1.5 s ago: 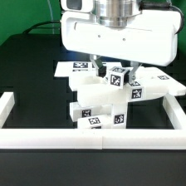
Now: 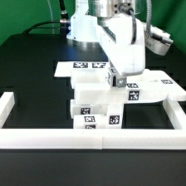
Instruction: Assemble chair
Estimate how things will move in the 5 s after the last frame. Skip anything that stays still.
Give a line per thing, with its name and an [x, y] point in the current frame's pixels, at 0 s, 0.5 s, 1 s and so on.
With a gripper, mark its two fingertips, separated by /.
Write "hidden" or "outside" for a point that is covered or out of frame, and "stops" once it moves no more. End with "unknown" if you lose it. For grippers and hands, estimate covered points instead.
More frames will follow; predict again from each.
white chair assembly: [121, 94] [124, 94] [126, 94] [129, 94] stops
white tagged cube nut: [116, 77] [120, 77] [124, 78] [128, 78] [130, 79] [129, 79] [129, 79] [129, 79] [129, 79] [127, 78] [124, 77]
gripper: [116, 78]/[120, 84] [121, 79]/[121, 84] [127, 79]/[122, 85] [133, 79]/[126, 85] [136, 76]/[126, 89] [130, 75]/[132, 89] [122, 76]/[139, 87] [114, 76]/[142, 84] [110, 78]/[144, 83] [120, 79]/[133, 82] [122, 79]/[132, 83]

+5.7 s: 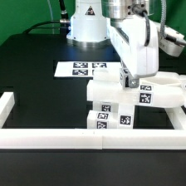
white chair assembly: [135, 95] [139, 96] [141, 96] stops
gripper: [129, 79]/[133, 84] [133, 79]/[133, 85] [136, 78]/[133, 85] [141, 70]/[136, 83] [147, 51]/[145, 61] [147, 52]/[145, 63] [152, 48]/[152, 58] [156, 47]/[156, 58] [157, 40]/[158, 50] [155, 38]/[155, 48] [147, 40]/[141, 51]

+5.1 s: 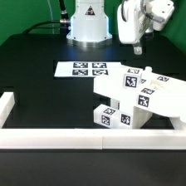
gripper: [148, 41]/[140, 52] [151, 41]/[143, 53] [150, 43]/[142, 55] [144, 44]/[144, 55] [137, 46]/[149, 55] [131, 50]/[154, 54] [129, 54]/[155, 53] [132, 59]/[158, 59] [129, 62]/[155, 61] [122, 67]/[147, 68] [119, 75]/[143, 76]

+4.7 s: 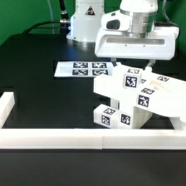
white tagged cube nut: hidden hidden hidden hidden [139, 61] [144, 51] [142, 51] [144, 51] [145, 55] [143, 57] [146, 59]
gripper: [120, 72]/[144, 72] [119, 77]/[143, 79] [121, 80]/[140, 81] [125, 80]/[135, 81] [126, 75]/[137, 75] [137, 53]/[149, 53] [136, 53]/[148, 53] [137, 53]/[151, 53] [137, 55]/[151, 55] [136, 58]/[150, 58] [138, 60]/[153, 60]

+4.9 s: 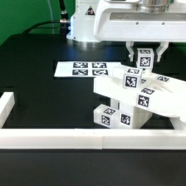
white tagged cube nut: [145, 59] [150, 59] [149, 61] [146, 64] [145, 65] [144, 66] stops
gripper: [137, 60]/[151, 60] [142, 61]/[156, 61] [141, 62]/[156, 62] [139, 65]/[153, 66] [137, 67]/[151, 68] [136, 67]/[151, 68] [137, 67]/[151, 69] [138, 66]/[151, 70] [140, 65]/[150, 71] [132, 63]/[157, 73] [129, 65]/[161, 71]

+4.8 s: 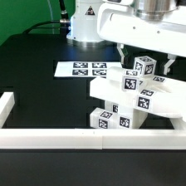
white tagged cube nut: [145, 67] [145, 67] [145, 67] [143, 67] [141, 67] [140, 66] [141, 66] [141, 66] [141, 66] [141, 66] [140, 67]
gripper: [130, 64]/[160, 72] [129, 66]/[162, 70] [127, 69]/[160, 68] [126, 70]/[154, 67] [133, 69]/[147, 68] [133, 68]/[147, 69] [133, 68]/[147, 70] [134, 67]/[147, 71] [136, 66]/[146, 72] [137, 66]/[146, 72] [128, 63]/[154, 74]

